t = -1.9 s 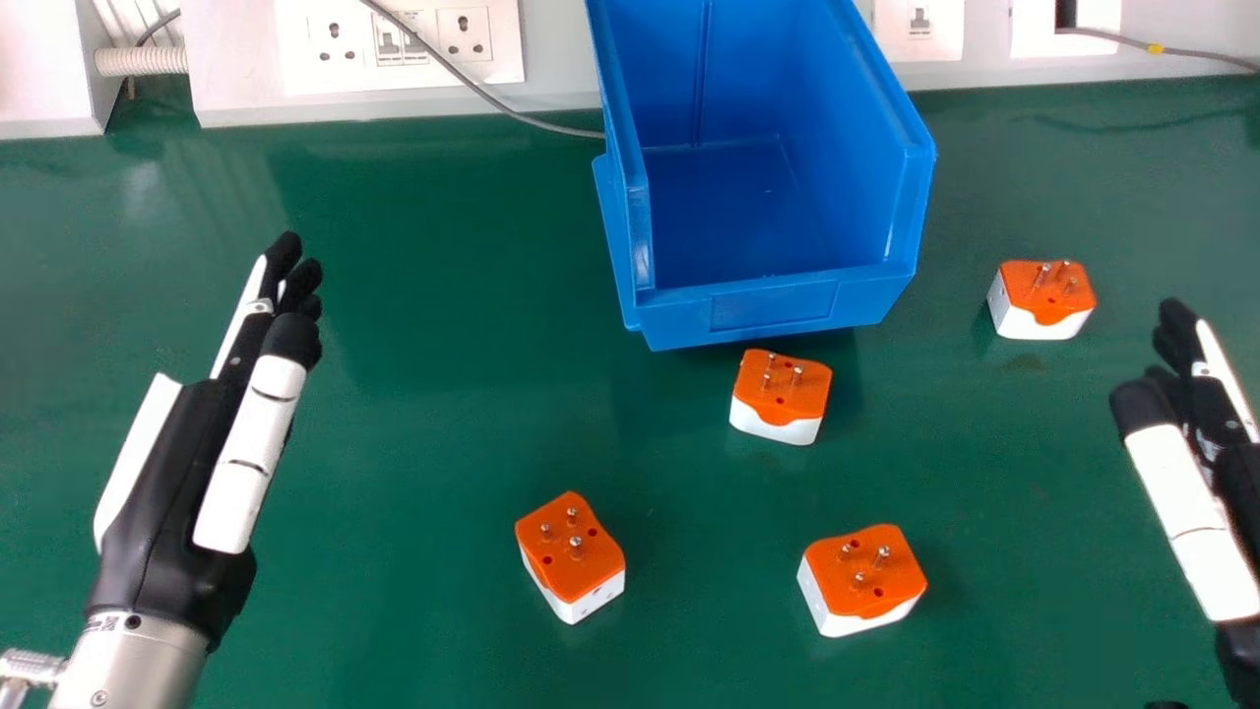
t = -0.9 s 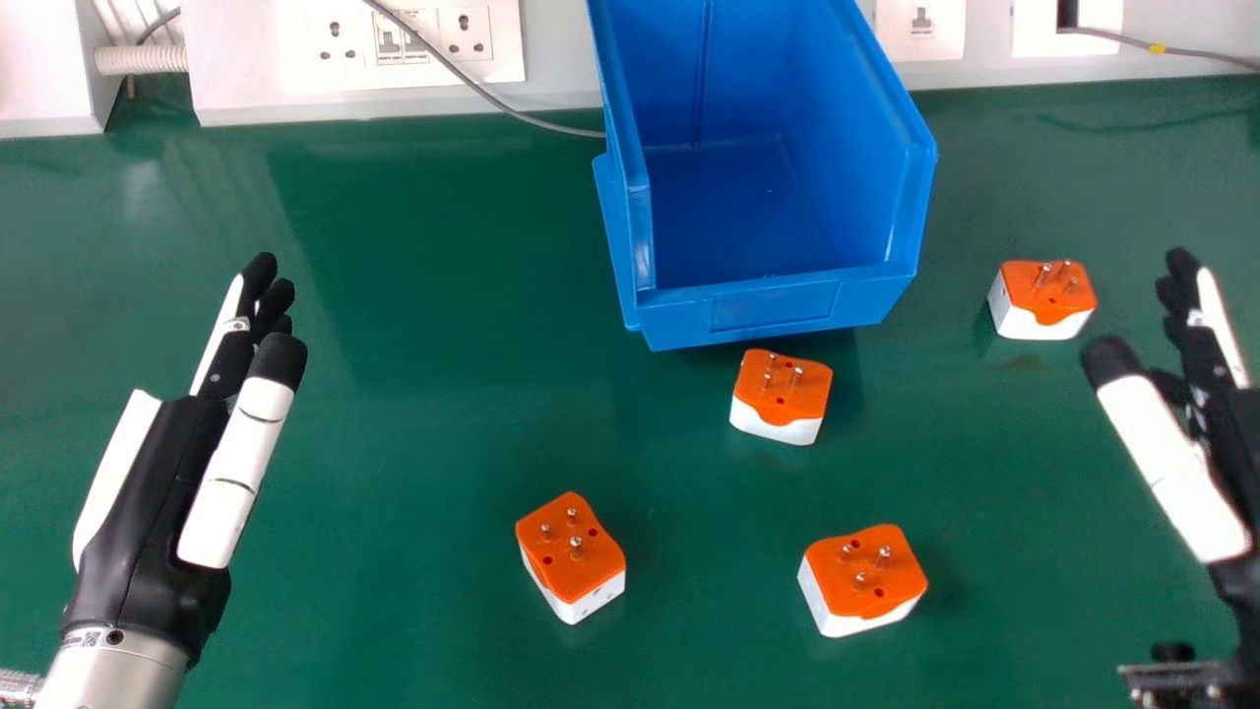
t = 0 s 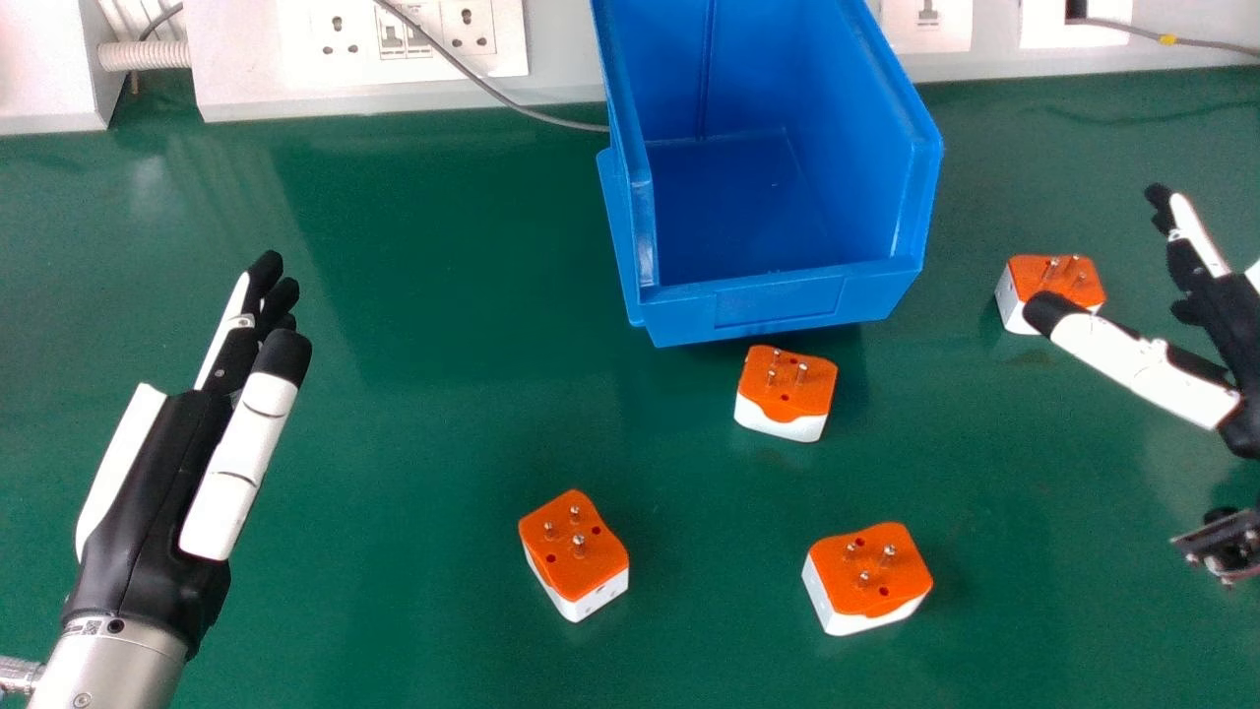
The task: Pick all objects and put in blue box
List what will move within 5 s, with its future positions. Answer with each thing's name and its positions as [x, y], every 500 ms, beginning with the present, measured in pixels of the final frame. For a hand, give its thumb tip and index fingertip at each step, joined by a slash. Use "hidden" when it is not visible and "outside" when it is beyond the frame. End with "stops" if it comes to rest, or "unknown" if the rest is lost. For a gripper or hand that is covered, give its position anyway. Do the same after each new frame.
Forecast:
left robot hand: [289, 341]/[270, 258] [293, 337]/[275, 256] [291, 338]/[275, 257] [288, 342]/[271, 263] [284, 347]/[265, 269] [279, 353]/[259, 276] [272, 359]/[251, 280] [262, 365]/[239, 282] [255, 369]/[232, 284] stops
right robot hand: [1036, 307]/[1156, 191] [1008, 354]/[1128, 193] [1009, 406]/[1075, 206] [1023, 406]/[1050, 203] [1029, 399]/[1051, 204] [1036, 392]/[1052, 204] [1036, 393]/[1047, 212] [1026, 405]/[1031, 231] [1019, 411]/[1021, 242] stops

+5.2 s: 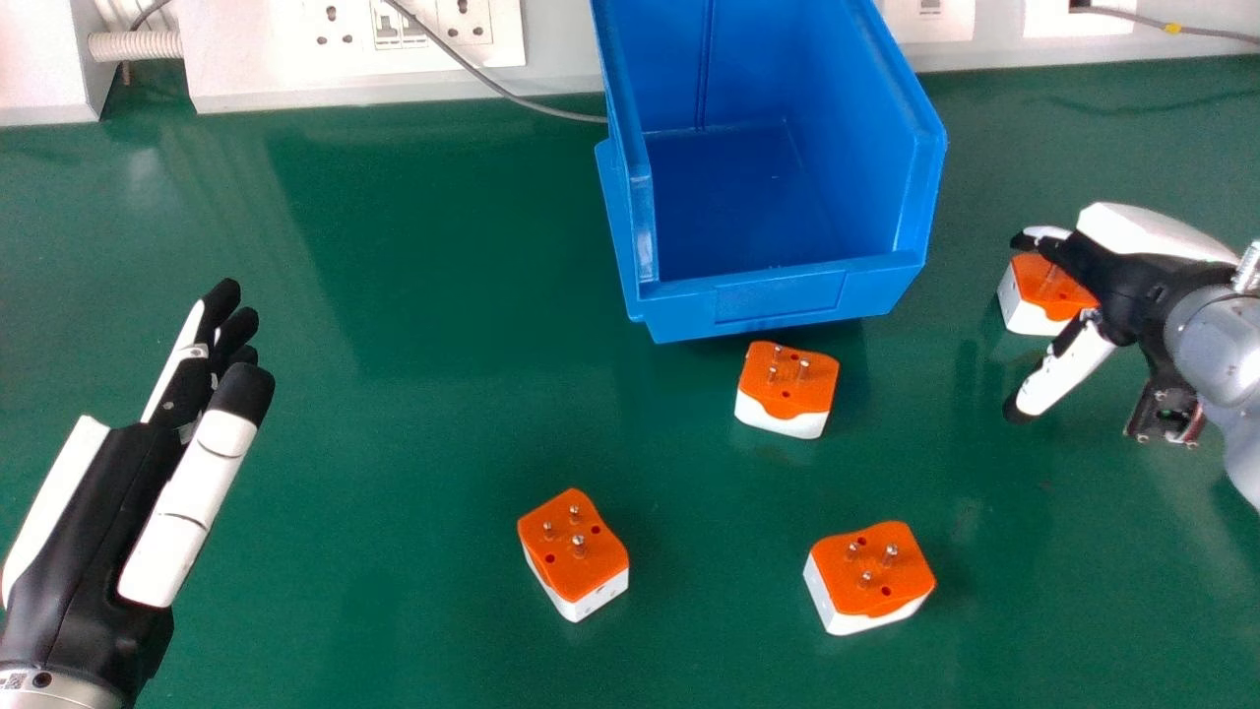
orange and white plug adapter: [1051, 293] [1053, 295] [1053, 295] [1053, 295] [1053, 298] [1053, 303] [1036, 366] [1032, 388] [1037, 390] [1037, 390] [1050, 388]
left robot hand: [252, 372]/[228, 286] [253, 378]/[228, 290] [246, 395]/[219, 304] [224, 416]/[202, 319] [206, 428]/[192, 325] [203, 429]/[191, 325] [193, 429]/[187, 321] [189, 429]/[181, 323] [187, 423]/[179, 317] [224, 404]/[205, 299] [247, 397]/[228, 297]
right robot hand: [1014, 410]/[1018, 242] [1021, 391]/[1029, 220] [1030, 385]/[1041, 209] [1036, 396]/[1049, 220] [1037, 403]/[1049, 233] [1039, 406]/[1051, 244] [1039, 400]/[1053, 238] [1037, 404]/[1045, 246] [1036, 404]/[1045, 246] [1036, 406]/[1042, 236] [1040, 395]/[1045, 212]

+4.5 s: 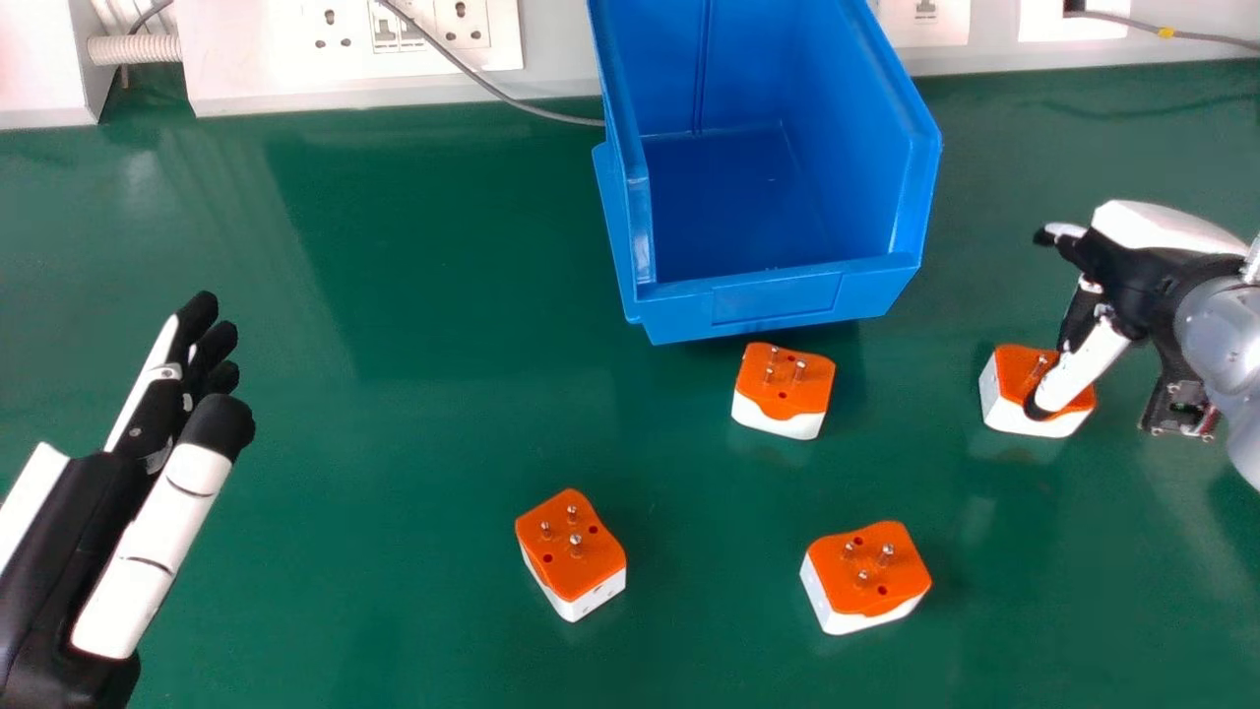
orange and white plug adapter: [1037, 390] [1050, 388] [1061, 386] [1061, 386] [1061, 386] [1061, 386] [1061, 386] [1053, 405] [1038, 432] [1032, 425] [1023, 409]
left robot hand: [224, 404]/[205, 299] [247, 397]/[228, 297] [268, 389]/[250, 295] [274, 376]/[253, 287] [275, 373]/[246, 286] stops
right robot hand: [1036, 406]/[1042, 236] [1040, 395]/[1045, 212] [1045, 383]/[1049, 187] [1061, 384]/[1065, 175] [1050, 423]/[1055, 221] [1032, 463]/[1036, 270] [1026, 477]/[1032, 288] [1027, 477]/[1029, 301] [1027, 472]/[1025, 308] [1027, 460]/[1020, 316] [1024, 440]/[1020, 333]

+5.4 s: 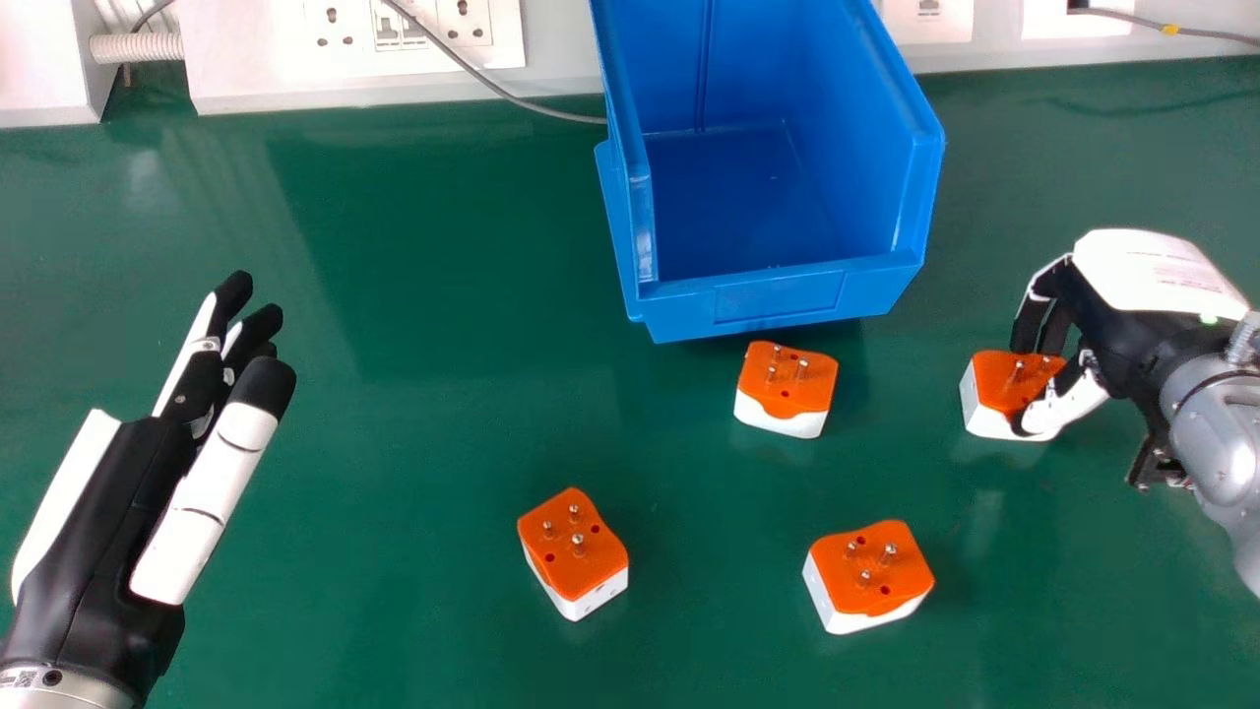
orange and white plug adapter: [1016, 396] [1018, 398] [1024, 408] [1018, 420] [1013, 424] [1010, 427] [1010, 427] [1016, 412] [1043, 380] [1055, 396] [1047, 389]
left robot hand: [272, 368]/[240, 278] [276, 370]/[244, 280] [278, 370]/[244, 276] [281, 364]/[248, 270] [275, 374]/[246, 280] [276, 374]/[246, 278] [280, 370]/[250, 276] [281, 368]/[252, 272] [301, 366]/[270, 272] stops
right robot hand: [1022, 423]/[1020, 347] [1024, 427]/[1024, 351] [1028, 439]/[1030, 362] [1014, 461]/[1022, 370] [1011, 474]/[1005, 362] [1008, 479]/[990, 366] [1008, 477]/[998, 374] [1016, 461]/[1008, 362] [1032, 416]/[1030, 325] [1039, 429]/[1039, 341] [1034, 421]/[1034, 335]

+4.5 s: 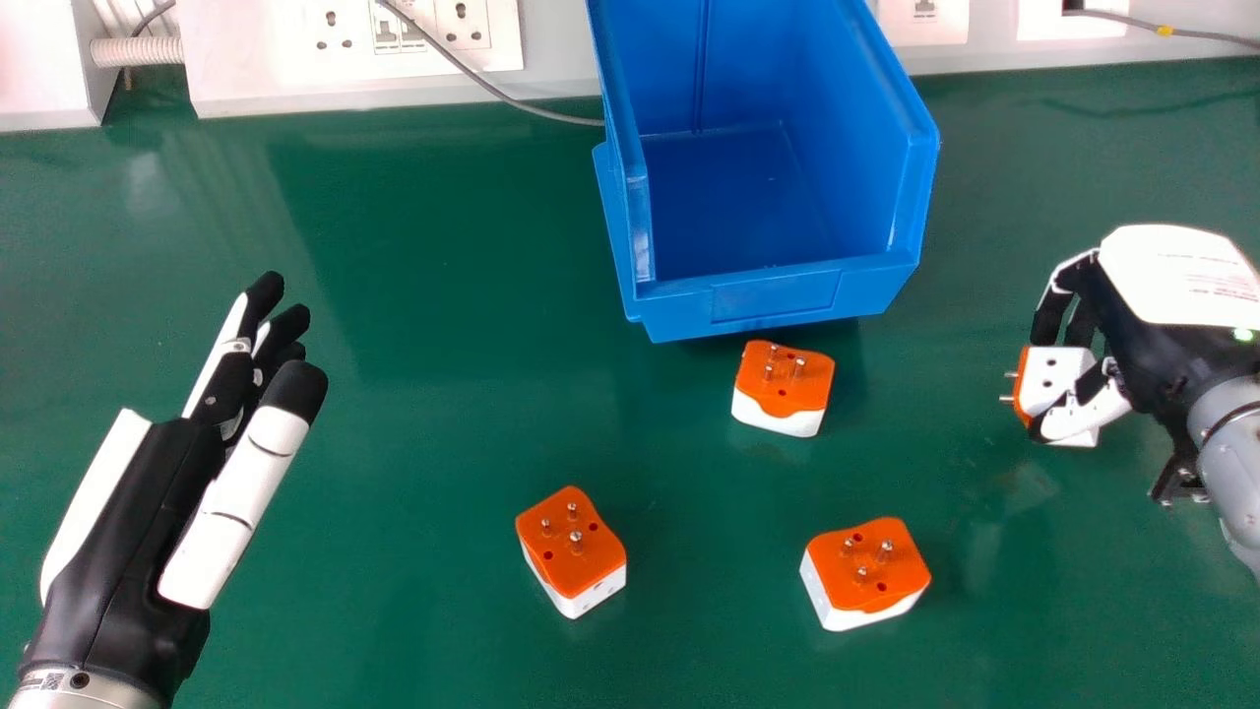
orange and white plug adapter: [1055, 396] [1047, 389] [1010, 403] [940, 470] stops
left robot hand: [305, 370]/[272, 280] [308, 367]/[277, 278] [311, 367]/[279, 277] [312, 371]/[278, 280] [322, 369]/[286, 280] [339, 354]/[299, 264] [322, 349]/[269, 253] [262, 376]/[201, 271] [228, 408]/[160, 292] [257, 414]/[183, 296] [291, 428]/[210, 307]
right robot hand: [1039, 429]/[1039, 341] [1034, 421]/[1034, 335] [1008, 410]/[1008, 321] [971, 388]/[968, 288] [930, 386]/[928, 278] [857, 391]/[886, 271] [859, 431]/[910, 312] [787, 478]/[864, 316] [746, 494]/[827, 291] [746, 504]/[843, 282] [746, 521]/[872, 276]

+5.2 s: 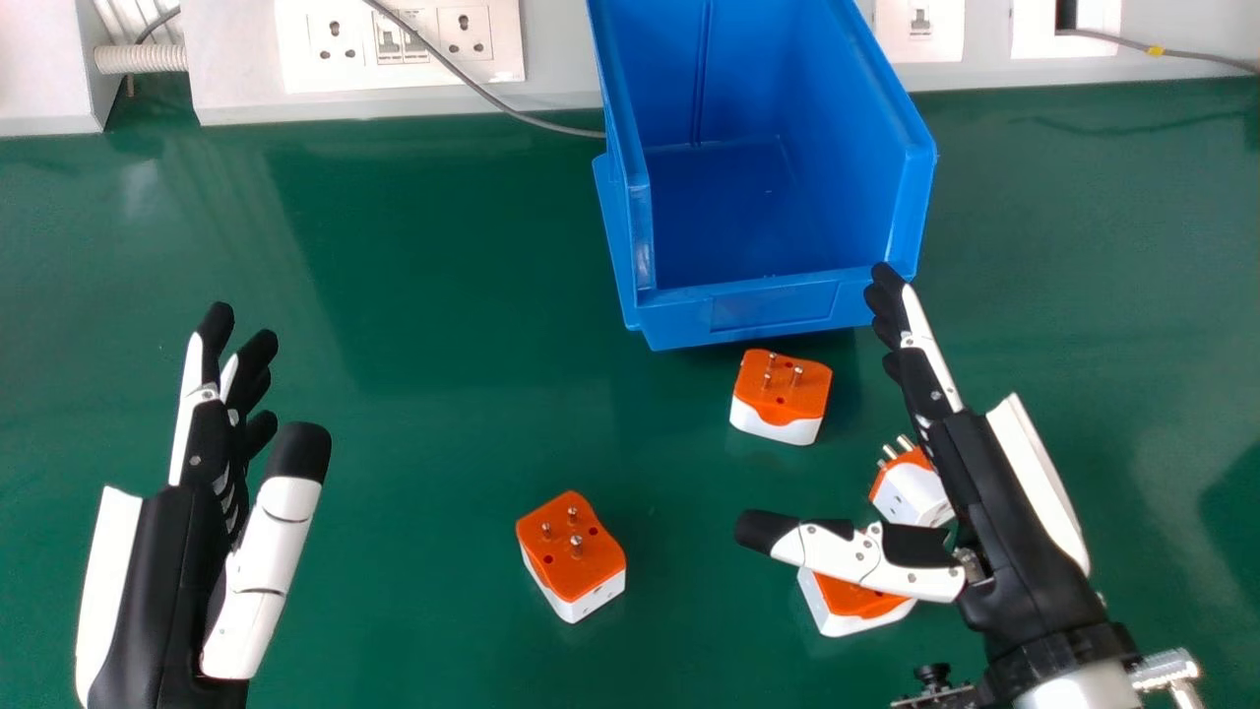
right robot hand: [746, 528]/[884, 274] [758, 518]/[897, 273] [794, 486]/[943, 251] [897, 400]/[1072, 157] [970, 438]/[1094, 195] [1043, 477]/[1116, 233] [1119, 455]/[1167, 223] [1196, 418]/[1225, 200] [1244, 393]/[1258, 183] [1202, 374]/[1258, 169] [1136, 353]/[1258, 158]

